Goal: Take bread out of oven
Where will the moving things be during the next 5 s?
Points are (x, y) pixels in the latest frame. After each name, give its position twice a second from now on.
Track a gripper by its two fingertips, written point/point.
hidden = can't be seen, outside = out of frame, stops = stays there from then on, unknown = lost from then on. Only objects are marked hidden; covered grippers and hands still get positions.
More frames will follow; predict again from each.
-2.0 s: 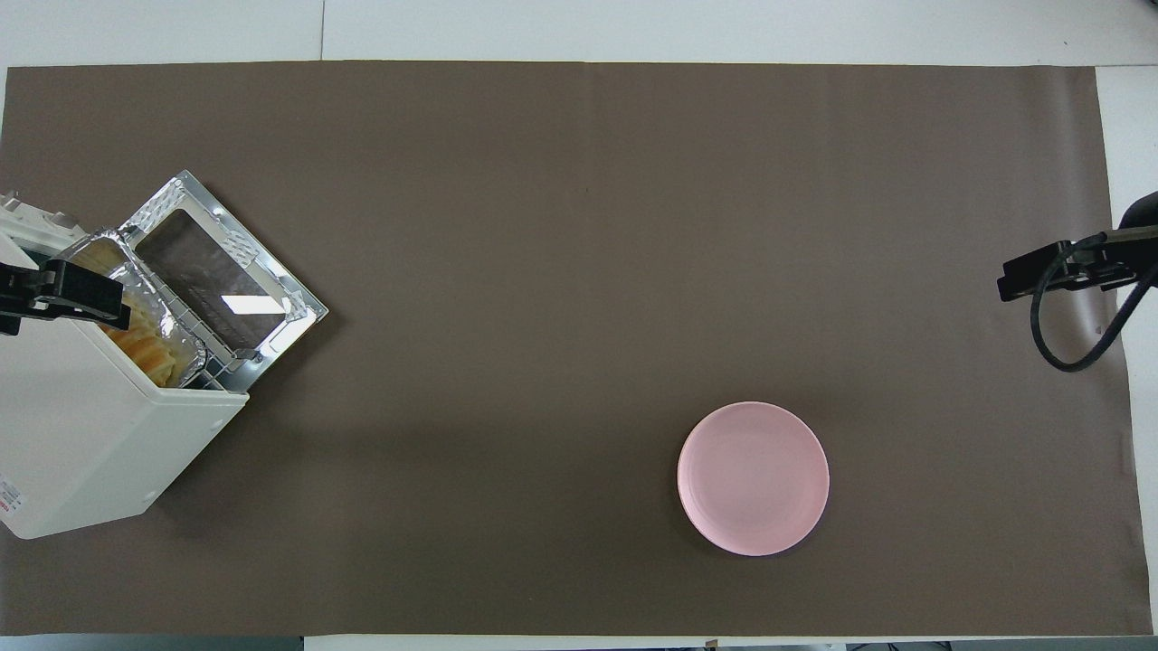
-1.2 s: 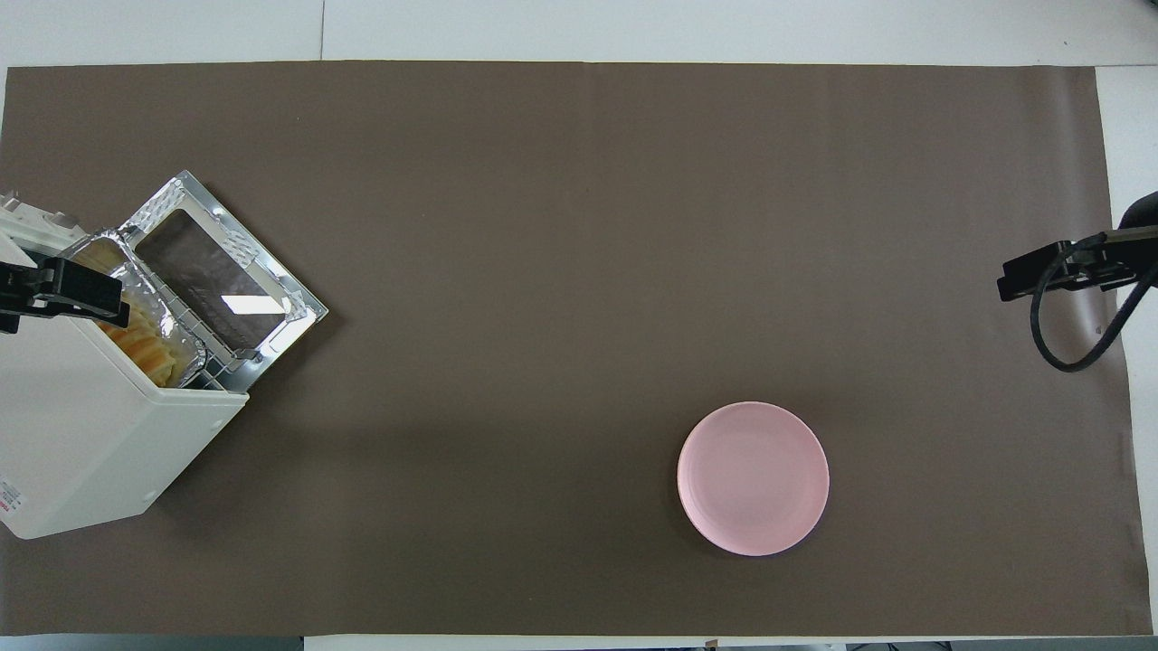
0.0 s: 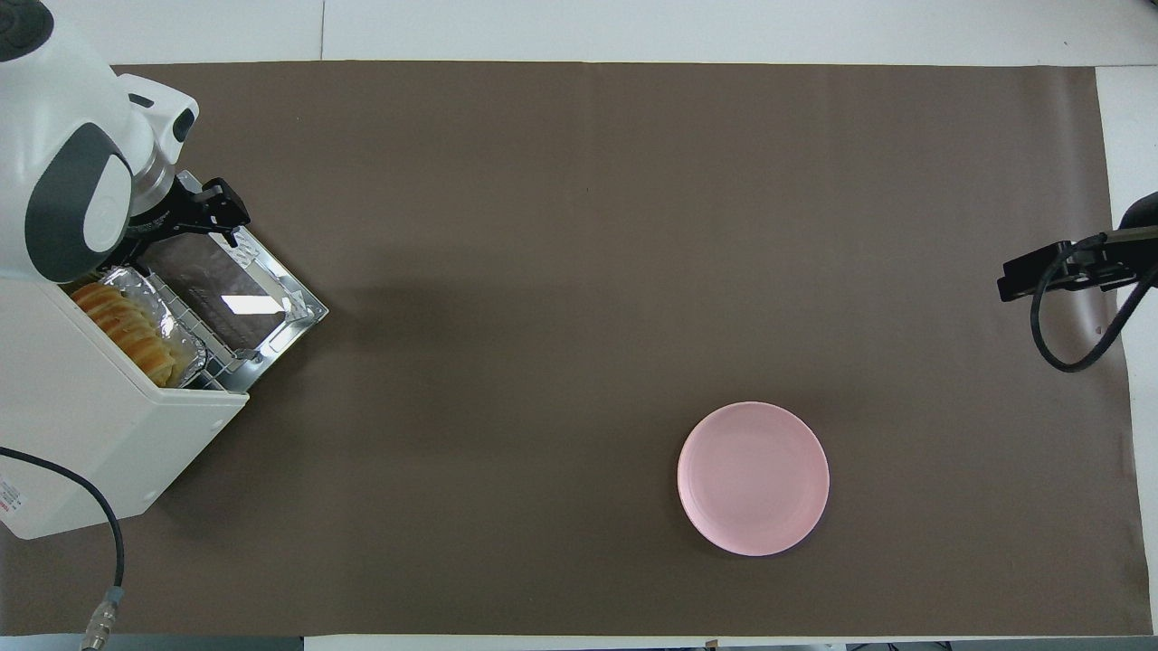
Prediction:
foil tray: (125, 324) (125, 324) (125, 324) (128, 321) (152, 293) (229, 262) (474, 263) (570, 286) (615, 309) (615, 314) (614, 320)
golden bread loaf: (121, 333) (121, 333) (121, 333) (126, 330) (152, 298) (235, 259) (476, 264) (567, 290) (612, 314) (611, 317) (610, 324)
robot's left gripper: (226, 239)/(145, 266) (231, 262)/(154, 288) (233, 278)/(159, 304) (230, 288)/(172, 309) (202, 278)/(201, 278) (376, 228)/(375, 228) (540, 262)/(539, 262) (636, 286)/(635, 286) (655, 326)/(655, 326) (669, 329)/(652, 327) (675, 301)/(606, 300)
robot's right gripper: (1101, 279)/(1007, 289) (1101, 279)/(1007, 289) (1101, 279)/(1007, 289) (1101, 279)/(1007, 289) (1101, 279)/(1007, 289) (1101, 279)/(1007, 289) (1101, 279)/(1007, 289) (1101, 279)/(1007, 289) (1095, 271)/(1001, 282) (996, 249)/(906, 263) (955, 243)/(868, 255)

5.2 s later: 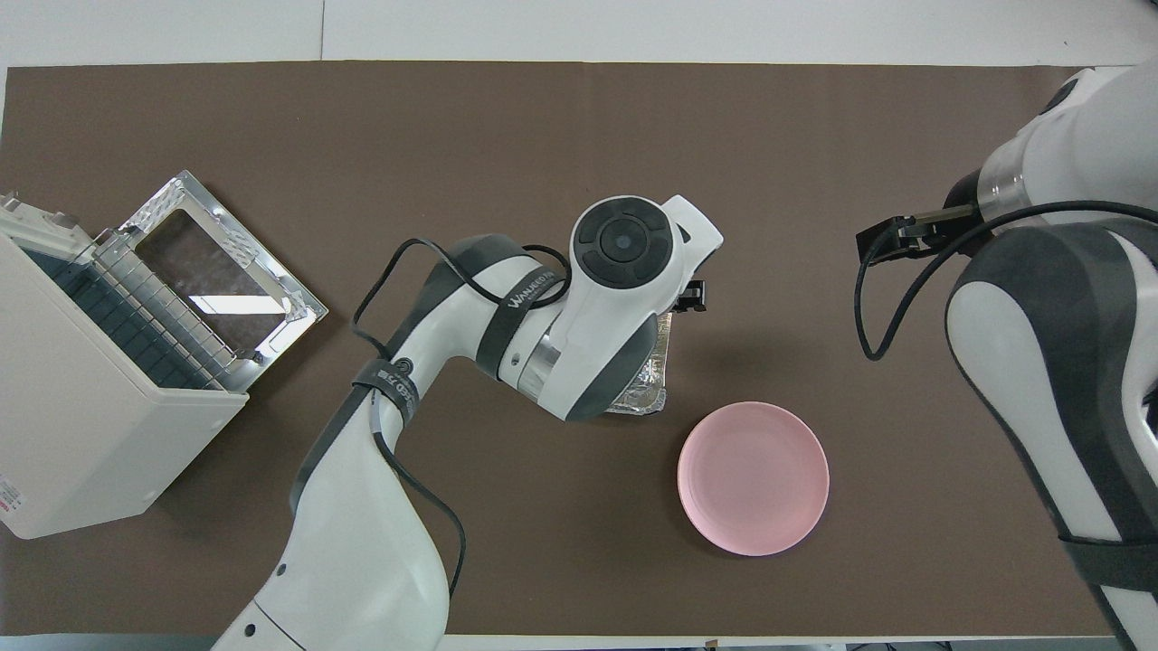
foil tray: (613, 324) (613, 324) (613, 324) (614, 324) (617, 324) (631, 312) (684, 273) (747, 259) (755, 277) stops
golden bread loaf: (610, 327) (610, 327) (610, 327) (610, 327) (612, 328) (627, 315) (679, 276) (736, 264) (740, 280) stops
robot's left gripper: (596, 252)/(523, 261) (319, 204)/(238, 229) (123, 288)/(30, 302) (122, 347)/(25, 358) (118, 333)/(20, 342) (141, 333)/(43, 338) (135, 331)/(37, 337) (135, 314)/(36, 319) (139, 305)/(41, 310) stops
robot's right gripper: (877, 244)/(794, 252) (694, 281)/(623, 273) (679, 309)/(622, 294) (693, 337)/(641, 323) (690, 349)/(646, 336) (667, 340)/(666, 340) (772, 270)/(771, 270) (794, 285)/(793, 285) (828, 262)/(788, 260) (797, 256)/(734, 253) (788, 266)/(730, 261)

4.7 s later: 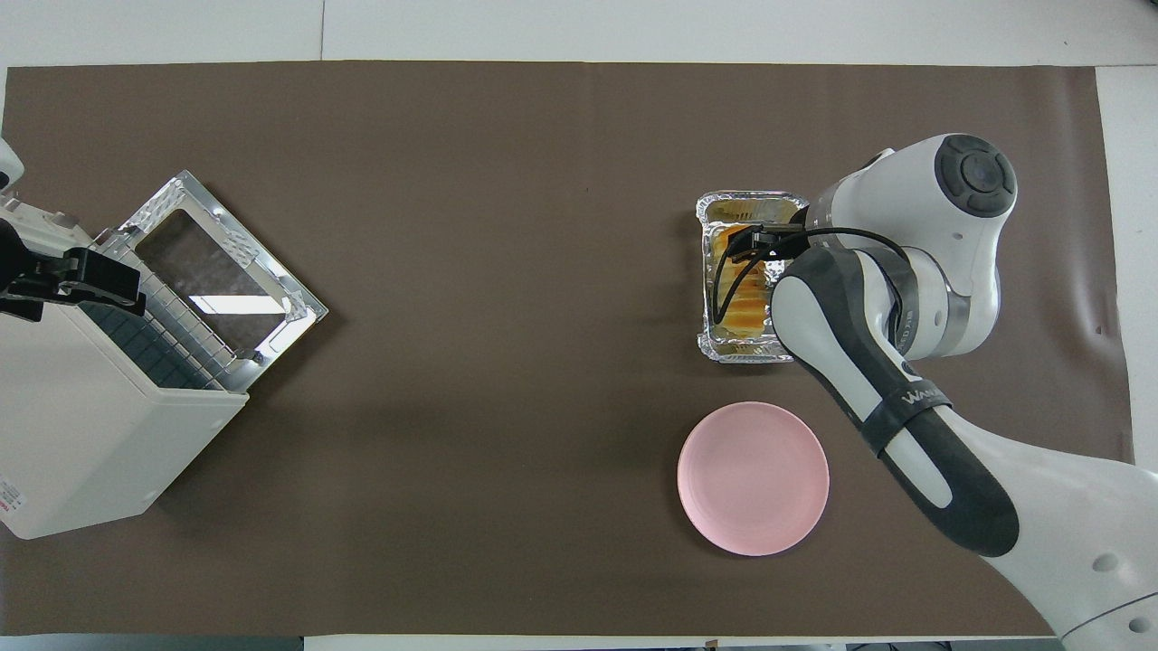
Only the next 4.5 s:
golden bread loaf: (740, 280) (740, 280) (740, 280) (739, 282) (767, 328) (766, 445) (749, 480) stops
robot's right gripper: (798, 260)/(737, 256) (778, 272)/(722, 267) (756, 277)/(728, 275) (748, 278)/(741, 277) (788, 365)/(782, 365) (790, 463)/(785, 463) (749, 476)/(744, 476) (756, 481)/(741, 481) (803, 442)/(736, 439) (963, 339)/(874, 347)

